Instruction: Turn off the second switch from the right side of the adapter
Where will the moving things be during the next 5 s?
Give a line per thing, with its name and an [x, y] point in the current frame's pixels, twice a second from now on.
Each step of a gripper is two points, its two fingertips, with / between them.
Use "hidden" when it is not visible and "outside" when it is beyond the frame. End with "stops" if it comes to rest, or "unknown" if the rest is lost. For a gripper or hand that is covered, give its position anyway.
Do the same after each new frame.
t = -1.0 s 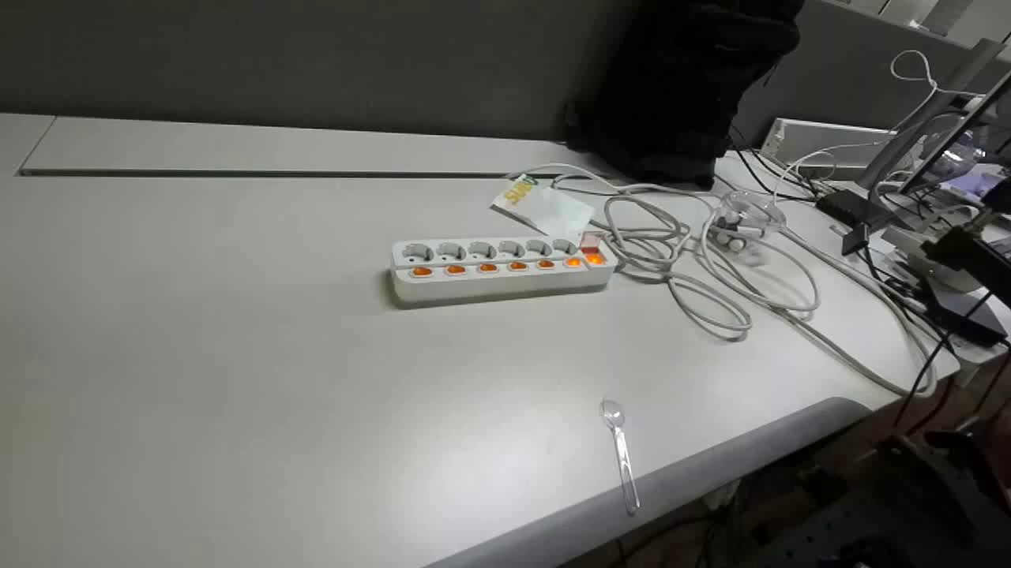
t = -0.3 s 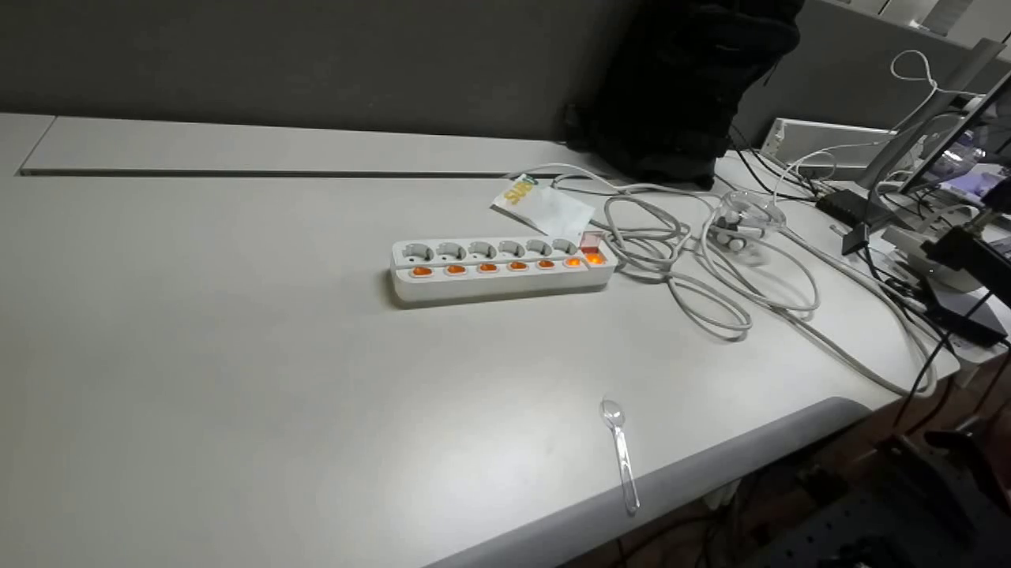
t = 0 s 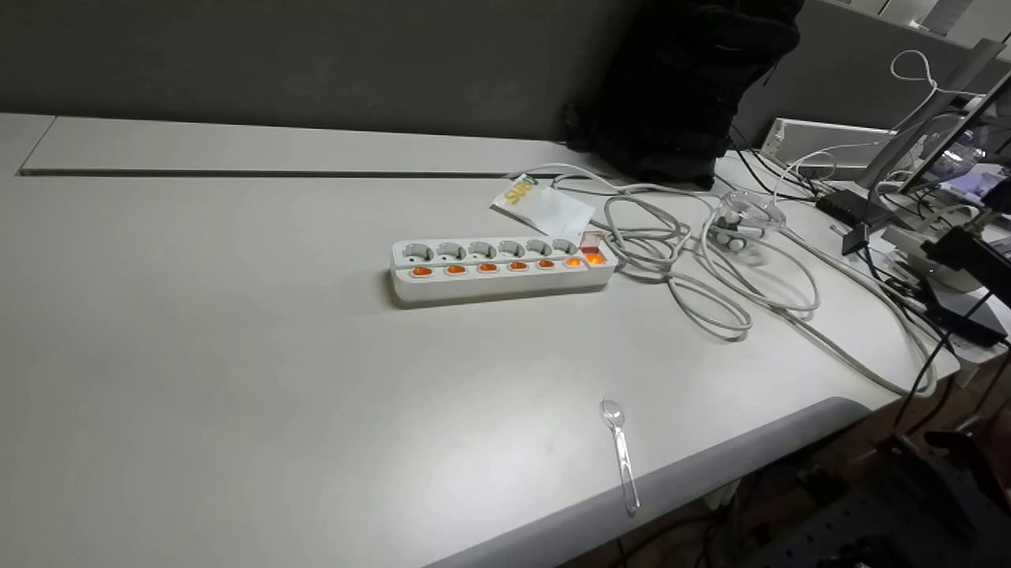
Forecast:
black robot gripper: outside outside [678, 85]/[709, 96] [673, 119]/[689, 124] [662, 163]/[670, 166] [659, 170]/[667, 173] [639, 208]/[647, 211] [615, 228]/[623, 232] [597, 245]/[605, 248] [583, 262]/[590, 264] [580, 267]/[586, 268]

